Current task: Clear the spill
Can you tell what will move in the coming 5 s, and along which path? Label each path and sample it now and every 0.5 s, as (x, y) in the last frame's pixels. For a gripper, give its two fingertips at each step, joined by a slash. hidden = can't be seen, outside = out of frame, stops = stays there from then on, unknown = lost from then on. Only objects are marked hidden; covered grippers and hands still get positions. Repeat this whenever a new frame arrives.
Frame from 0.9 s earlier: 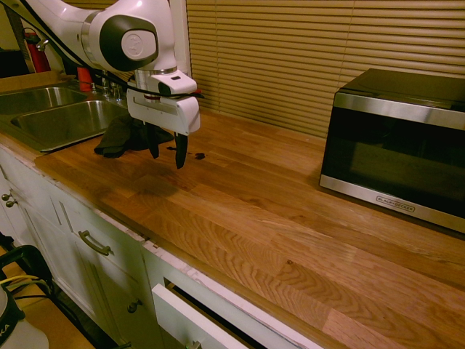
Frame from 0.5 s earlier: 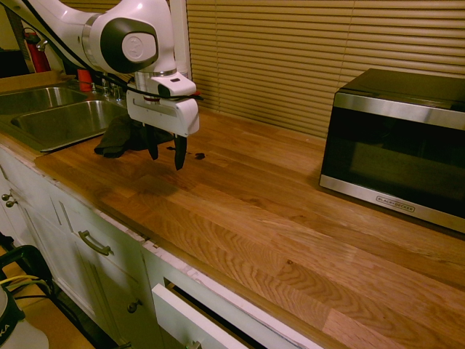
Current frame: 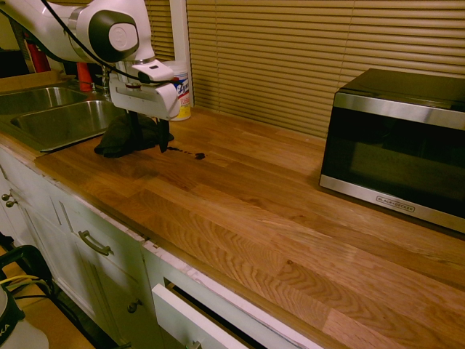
dark cloth: (133, 135) (133, 135) (133, 135) (133, 135) (133, 135) (133, 135) (135, 137) (149, 139) (180, 144) (201, 149) (178, 145)
robot gripper: (137, 144)/(163, 152) (119, 128)/(140, 134) (105, 119)/(126, 124) (114, 121)/(133, 128) (122, 127)/(141, 131) (127, 128)/(138, 131) (135, 129)/(142, 131) (153, 131)/(160, 132) (184, 135)/(191, 136) (203, 137)/(210, 139) (172, 133)/(180, 134)

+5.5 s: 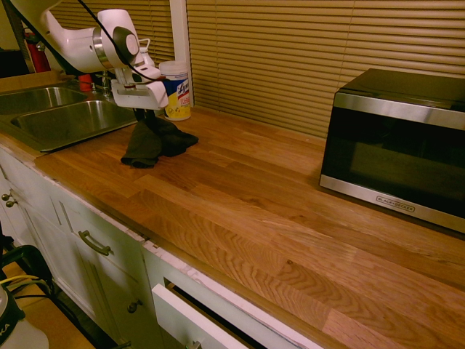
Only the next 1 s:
dark cloth: (156, 142) (148, 139) (140, 136)
robot gripper: (143, 129)/(151, 130) (136, 126)/(144, 128) (128, 124)/(136, 125)

